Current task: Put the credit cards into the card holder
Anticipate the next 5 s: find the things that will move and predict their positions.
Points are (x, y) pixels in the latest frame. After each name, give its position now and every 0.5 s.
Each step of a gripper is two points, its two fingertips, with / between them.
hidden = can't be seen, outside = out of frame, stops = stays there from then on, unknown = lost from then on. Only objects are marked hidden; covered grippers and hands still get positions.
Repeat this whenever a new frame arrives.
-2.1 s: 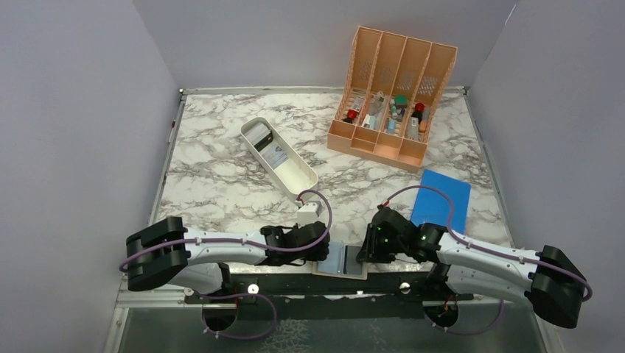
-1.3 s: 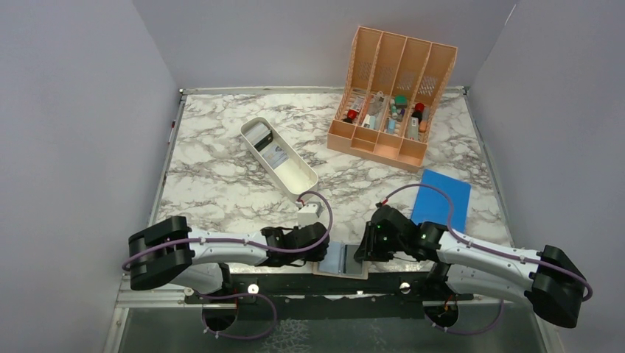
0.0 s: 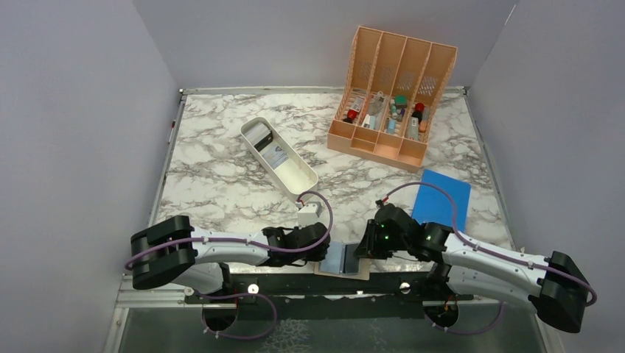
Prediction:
robot's left gripper: (323, 250)/(326, 251) (323, 250)/(326, 250) (323, 250)/(326, 250) (322, 247)/(327, 247) (324, 245)/(331, 246) (327, 249)/(336, 250) (338, 250)/(347, 251) (349, 249)/(356, 250) (334, 248)/(340, 249) (320, 249)/(325, 250) (321, 250)/(326, 250)
robot's right gripper: (354, 254)/(358, 255) (345, 252)/(350, 253) (337, 249)/(344, 250) (340, 252)/(346, 253) (348, 253)/(355, 254) (359, 252)/(365, 253) (359, 250)/(365, 251) (368, 209)/(378, 211) (363, 245)/(372, 247) (357, 253)/(365, 256) (359, 254)/(366, 257)

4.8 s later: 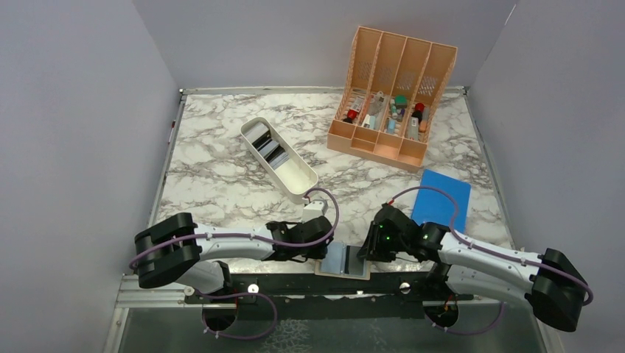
tan card holder with blue sleeves: (342, 260) (342, 260) (342, 260) (342, 260) (339, 259) (328, 258) (325, 257) (326, 257) stops
robot's left gripper: (321, 250)/(326, 250) (321, 250)/(326, 251) (321, 250)/(326, 251) (321, 250)/(326, 251) (320, 250)/(324, 250) (313, 238)/(318, 238) (301, 234)/(306, 233) (298, 241)/(306, 240) (305, 248)/(311, 247) stops
robot's right gripper: (359, 254)/(366, 257) (358, 255)/(366, 257) (354, 252)/(361, 255) (347, 252)/(354, 254) (337, 250)/(343, 252) (325, 246)/(332, 248) (313, 240)/(319, 242) (327, 240)/(337, 242) (341, 251)/(352, 254) (343, 253)/(353, 256) (336, 252)/(344, 254)

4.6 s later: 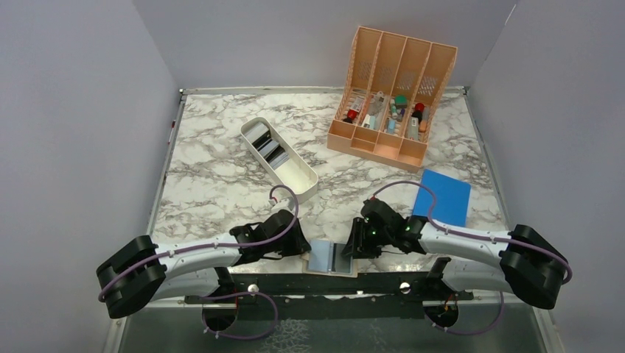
robot's left gripper: (306, 248)/(310, 248) (307, 248)/(312, 247) (308, 248)/(312, 247) (308, 248)/(312, 247) (308, 248)/(312, 247) (309, 240)/(317, 239) (312, 242)/(323, 242) (314, 243)/(324, 242) (317, 244)/(327, 243) (321, 245)/(331, 244) (334, 246)/(342, 246)
robot's right gripper: (343, 253)/(352, 255) (335, 252)/(342, 253) (332, 251)/(335, 252) (327, 251)/(330, 251) (326, 253)/(328, 253) (339, 250)/(344, 251) (343, 252)/(348, 252) (343, 252)/(348, 253) (343, 252)/(348, 253) (344, 251)/(348, 252) (354, 233)/(360, 234)

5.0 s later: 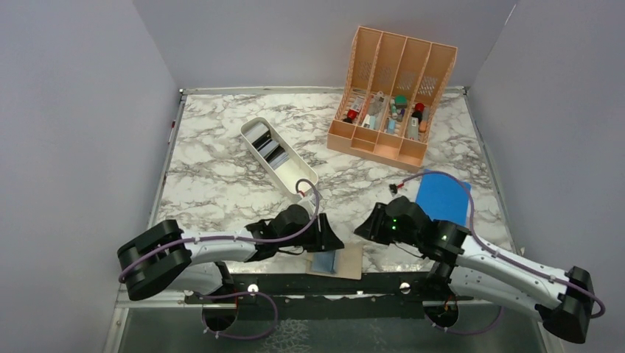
robot's left gripper: (336, 246)/(343, 245) (347, 247)/(355, 248) (338, 224)/(343, 224) (313, 247)/(317, 247) stops
robot's right gripper: (356, 230)/(362, 231) (370, 222)/(375, 224) (355, 249)/(362, 250) (350, 254)/(357, 256) (348, 254)/(355, 256) (346, 253)/(353, 255) (338, 249)/(345, 251) (349, 250)/(356, 252) (350, 253)/(358, 255) (349, 252)/(356, 254) (348, 251)/(353, 252)

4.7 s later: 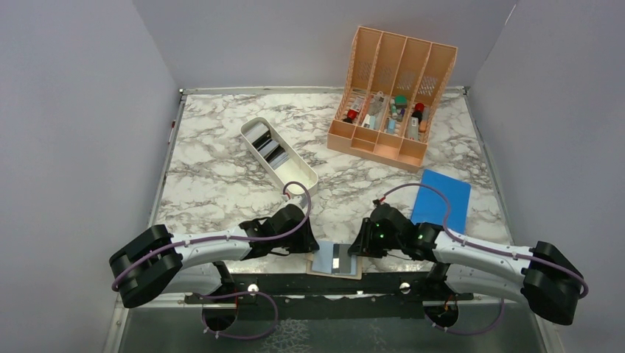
robot's left gripper: (315, 247)/(319, 247) (315, 247)/(319, 247) (315, 247)/(319, 247) (315, 247)/(319, 247) (320, 239)/(326, 238) (325, 242)/(332, 242) (324, 243)/(332, 243) (324, 245)/(330, 245) (322, 246)/(328, 246) (315, 243)/(321, 242) (310, 197)/(320, 199)
robot's right gripper: (349, 251)/(355, 252) (344, 251)/(350, 252) (335, 249)/(339, 249) (335, 251)/(335, 251) (333, 250)/(334, 250) (332, 251)/(333, 251) (331, 252)/(332, 252) (330, 253)/(330, 253) (332, 256)/(332, 256) (344, 253)/(345, 253) (352, 246)/(362, 248)

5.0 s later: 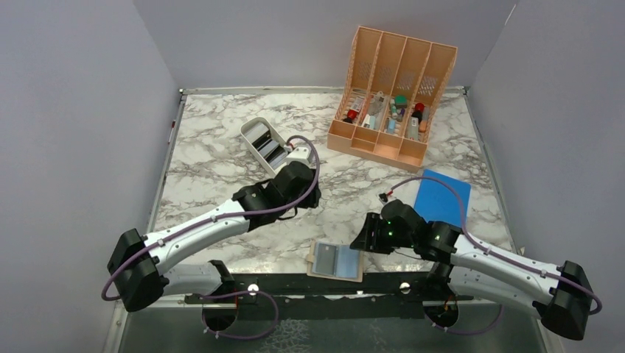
robot's left gripper: (309, 192)/(319, 194) (267, 140)/(278, 145) (268, 138)/(281, 150) (260, 132)/(275, 145) (260, 136)/(275, 151) (255, 133)/(268, 146) (251, 130)/(264, 143) (256, 132)/(265, 141) stops
robot's right gripper: (351, 245)/(362, 247) (350, 236)/(362, 236) (346, 224)/(359, 224) (317, 202)/(329, 207) (306, 184)/(316, 190) (308, 182)/(315, 186) (313, 183)/(319, 186) (318, 185)/(323, 187) stops

